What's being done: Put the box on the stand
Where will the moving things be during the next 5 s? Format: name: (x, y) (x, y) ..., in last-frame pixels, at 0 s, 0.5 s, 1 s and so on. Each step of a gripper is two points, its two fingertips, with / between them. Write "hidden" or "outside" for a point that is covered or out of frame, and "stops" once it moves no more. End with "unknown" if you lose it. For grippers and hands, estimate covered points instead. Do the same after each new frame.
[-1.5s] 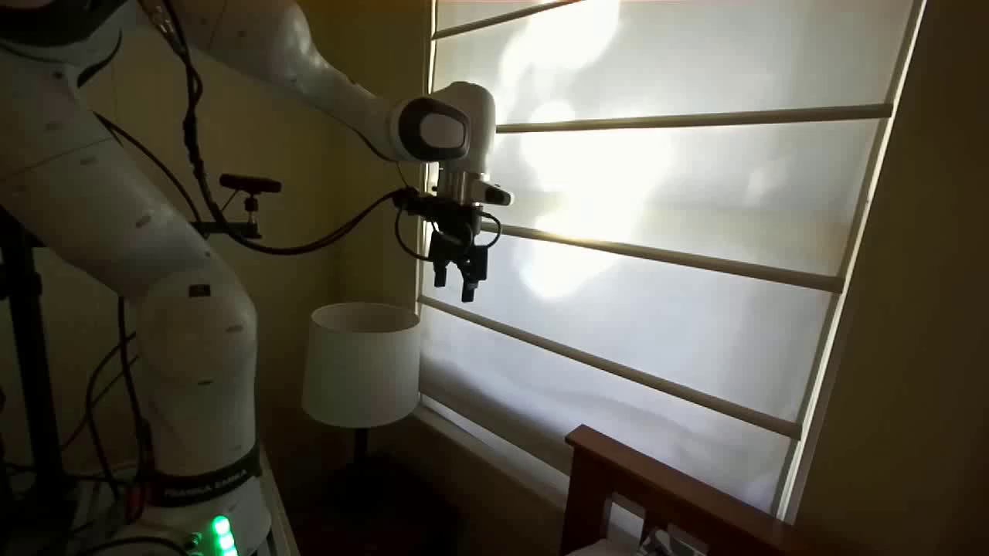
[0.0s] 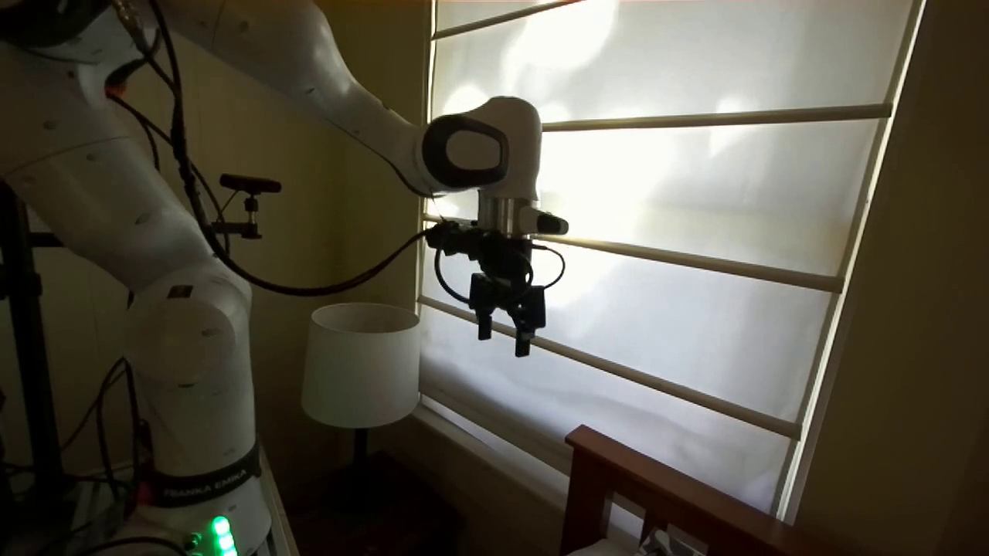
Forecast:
gripper: (523, 355)/(488, 341) (538, 400)/(503, 376) (570, 442)/(518, 415) (574, 466)/(522, 432) (660, 498)/(603, 467) outside/(615, 537) outside/(602, 537) outside/(603, 534) outside/(598, 530) outside/(618, 554) outside

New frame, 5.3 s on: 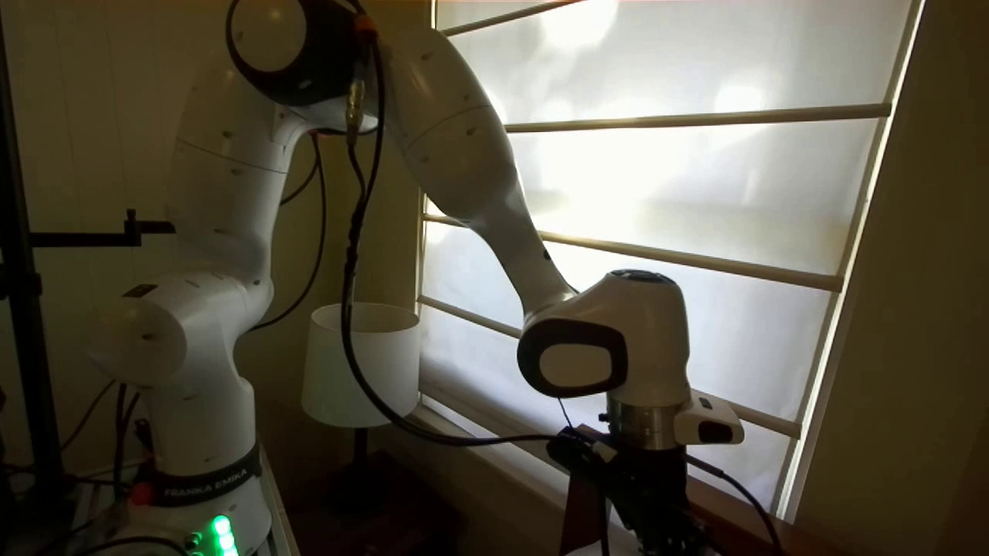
patterned tissue box: hidden hidden hidden (833, 437) (827, 439) (804, 445) (772, 462) (755, 475) (742, 480) (744, 476) (746, 472)
gripper: outside (723, 491)/(718, 490) (733, 452)/(728, 451) (777, 381)/(771, 381) (781, 389)/(775, 388) (755, 391)/(751, 390) (736, 410)/(732, 409) (721, 426)/(717, 424) (709, 431)/(706, 430) (707, 431)/(703, 429) (714, 424)/(710, 423)

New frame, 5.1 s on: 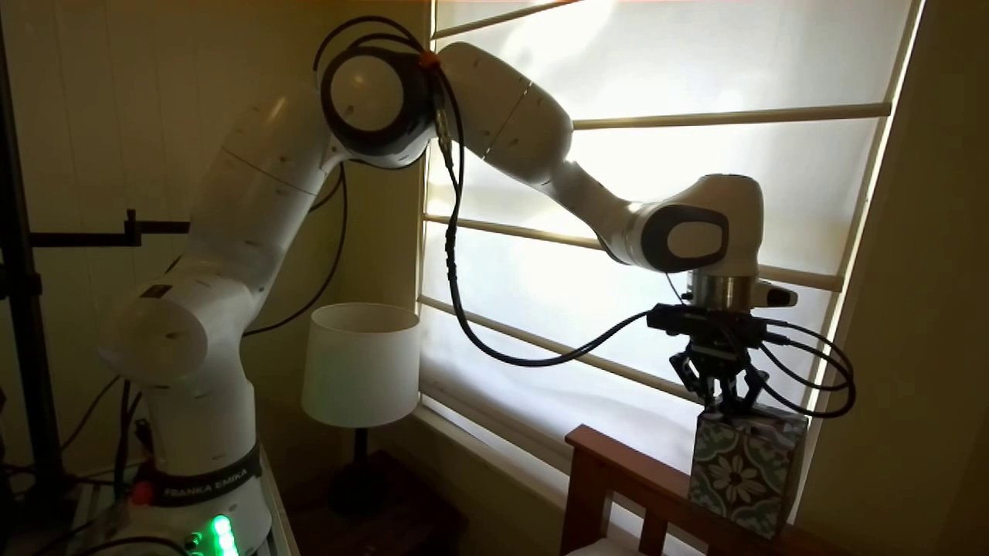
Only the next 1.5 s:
gripper: (714, 423)/(710, 422) (729, 424)/(700, 415) (762, 411)/(701, 395) (813, 336)/(729, 331)

